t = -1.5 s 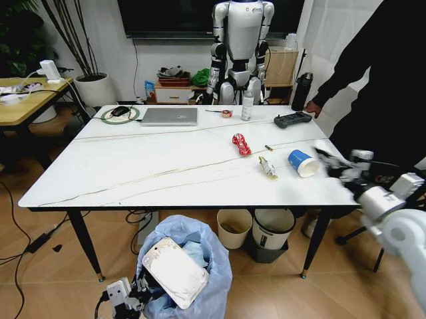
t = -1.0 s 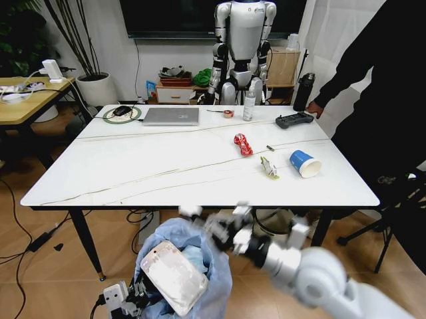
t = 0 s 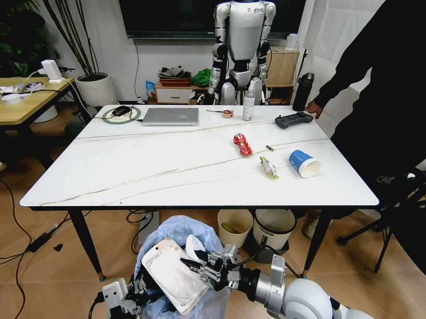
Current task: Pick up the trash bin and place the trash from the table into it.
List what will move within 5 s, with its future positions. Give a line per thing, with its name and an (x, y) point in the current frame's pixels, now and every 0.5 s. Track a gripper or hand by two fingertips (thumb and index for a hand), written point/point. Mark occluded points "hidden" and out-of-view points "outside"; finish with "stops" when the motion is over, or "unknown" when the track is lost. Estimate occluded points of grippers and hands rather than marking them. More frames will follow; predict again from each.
blue paper cup: (305, 163) (305, 163) (305, 163) (305, 163) (305, 163) (304, 163) (295, 145) (241, 154) (177, 232) (181, 257) (184, 258)
robot's right gripper: (190, 254)/(185, 261) (202, 240)/(187, 260) (275, 169)/(252, 171) (310, 168)/(287, 165) (312, 165)/(293, 161) (304, 161)/(296, 159) (297, 153)/(297, 153) (210, 171)/(210, 171) (177, 242)/(177, 242) (176, 271)/(176, 271) (185, 274)/(185, 274)

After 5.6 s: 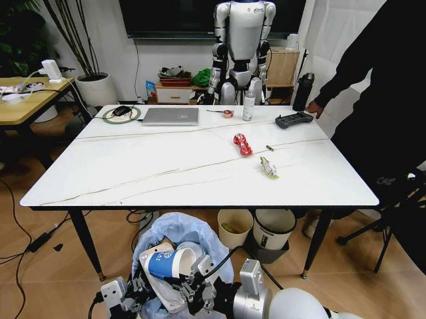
white rectangular tray: (167, 277) (168, 273) (168, 272) (169, 269) (170, 267) stops
blue paper cup: (170, 264) (184, 253) (188, 251) (186, 247) (186, 246) stops
robot's left gripper: (138, 266)/(139, 266) (139, 265)/(139, 265) (139, 265)/(139, 265) (137, 263)/(137, 263) (135, 260)/(135, 260) stops
robot's right gripper: (168, 280)/(168, 280) (175, 270)/(166, 279) (191, 254)/(168, 275) (233, 216)/(208, 230) (291, 165)/(268, 168) (291, 167)/(271, 168) (281, 173)/(267, 174) (271, 176)/(267, 176) (268, 177)/(268, 177) (276, 168)/(274, 169) (285, 160)/(272, 160)

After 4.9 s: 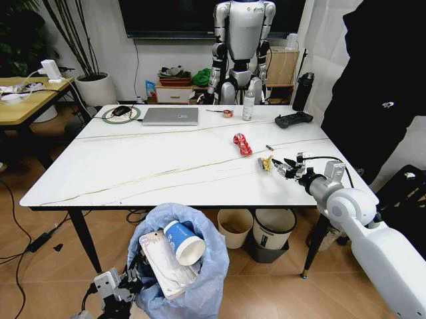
trash bin with blue liner: (178, 261) (178, 262) (178, 262) (178, 262) (178, 261) (178, 263) (177, 266) (174, 270) (170, 278) (168, 276) (169, 274)
white rectangular tray: (169, 264) (169, 265) (168, 265) (169, 264) (169, 264) (169, 266) (168, 270) (166, 276) (159, 284) (158, 282) (159, 280)
blue paper cup: (184, 243) (184, 244) (184, 243) (184, 243) (184, 243) (184, 245) (182, 249) (180, 253) (175, 258) (175, 257) (175, 254)
yellow and silver wrapper: (265, 163) (265, 163) (264, 163) (264, 163) (255, 167) (211, 187) (168, 218) (146, 247) (142, 262) (140, 269) (142, 270)
robot's left gripper: (135, 258)/(135, 258) (135, 259)/(135, 259) (135, 260)/(135, 259) (135, 259)/(135, 259) (135, 258)/(136, 258) (136, 257)/(136, 257) (134, 264)/(135, 264) (132, 269)/(133, 269) (124, 279)/(124, 279) stops
robot's right gripper: (285, 161)/(274, 161) (286, 158)/(266, 158) (281, 162)/(263, 163) (271, 165)/(263, 165) (266, 166)/(266, 166) (247, 165)/(247, 165) (168, 221)/(168, 221) (148, 249)/(147, 250) (145, 265)/(144, 265) (143, 271)/(143, 271) (152, 265)/(141, 274)

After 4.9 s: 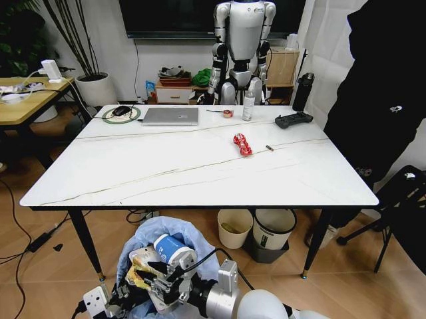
yellow and silver wrapper: (141, 272) (144, 265) (154, 261) (157, 259) (157, 259) (156, 258) (156, 257) (156, 257) (156, 257) (154, 255) (152, 253)
crushed red can: (242, 145) (242, 145) (242, 145) (242, 145) (242, 145) (242, 145) (242, 145) (244, 145) (243, 136) (185, 187) (139, 233)
robot's right gripper: (150, 266)/(141, 273) (158, 259)/(147, 268) (189, 204)/(174, 212) (252, 152)/(230, 156) (245, 144)/(226, 146) (253, 147)/(234, 149) (256, 151)/(240, 152) (252, 153)/(244, 154) (252, 143)/(244, 143) (192, 163)/(182, 168) (156, 246)/(145, 255)

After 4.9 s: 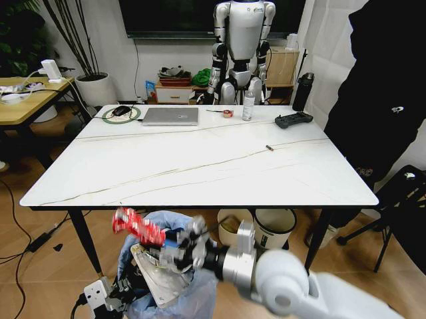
yellow and silver wrapper: (152, 253) (150, 253) (148, 251) (148, 251) (148, 249) (148, 248) stops
crushed red can: (139, 227) (138, 256) (144, 259) (148, 261) (148, 267) (149, 272) (151, 271) (150, 270) stops
human hand on the right: outside outside outside outside outside outside (409, 75)/(403, 82) (408, 59)/(402, 65) (405, 38)/(400, 44) (399, 38)/(394, 44) (397, 39)/(391, 44)
robot's right gripper: (157, 234)/(146, 243) (156, 265)/(144, 274) (162, 268)/(150, 277) (166, 269)/(153, 279) (178, 266)/(153, 287) (195, 206)/(170, 221) (267, 130)/(247, 134) (286, 144)/(269, 147) (281, 145)/(264, 148) (277, 149)/(263, 152) (273, 151)/(268, 152)

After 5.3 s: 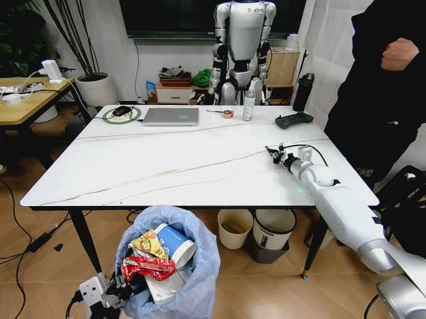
trash bin with blue liner: (168, 264) (168, 264) (168, 265) (167, 265) (167, 266) (169, 269) (170, 272) (172, 273) (175, 268) (176, 270) (174, 276)
white rectangular tray: (160, 271) (161, 272) (161, 272) (160, 272) (160, 273) (162, 275) (164, 278) (166, 278) (169, 271) (170, 272) (169, 278)
blue paper cup: (175, 245) (175, 246) (175, 247) (174, 247) (175, 248) (177, 253) (180, 258) (182, 261) (183, 254) (184, 255) (182, 262)
yellow and silver wrapper: (148, 245) (149, 245) (149, 247) (148, 248) (149, 250) (152, 252) (156, 255) (159, 256) (160, 249) (161, 251) (160, 259)
crushed red can: (148, 268) (149, 268) (149, 269) (148, 269) (149, 270) (151, 272) (153, 275) (155, 275) (157, 267) (158, 269) (158, 275)
small battery: (268, 148) (234, 157) (180, 179) (147, 231) (148, 236) hidden hidden hidden hidden hidden hidden
human hand on the right: (397, 41)/(391, 46) (397, 41)/(392, 47) (395, 41)/(390, 47) (396, 41)/(390, 47) (397, 42)/(391, 47) (396, 41)/(391, 46) (396, 40)/(390, 46) (395, 39)/(390, 45) (396, 39)/(391, 45) (397, 36)/(391, 42) (399, 32)/(393, 39)
robot's left gripper: (123, 265)/(123, 264) (124, 264)/(125, 264) (122, 265)/(122, 265) (123, 267)/(123, 267) (123, 266)/(123, 266) (124, 267)/(124, 266) (128, 263)/(128, 263) (132, 263)/(132, 263) (135, 255)/(135, 255) (137, 255)/(137, 255) (137, 265)/(138, 265)
robot's right gripper: (270, 154)/(270, 154) (260, 139)/(260, 139) (169, 201)/(169, 202) (156, 233)/(156, 233) (154, 243)/(153, 245) (183, 214)/(169, 225) (303, 190)/(276, 199) (333, 212)/(303, 218) stops

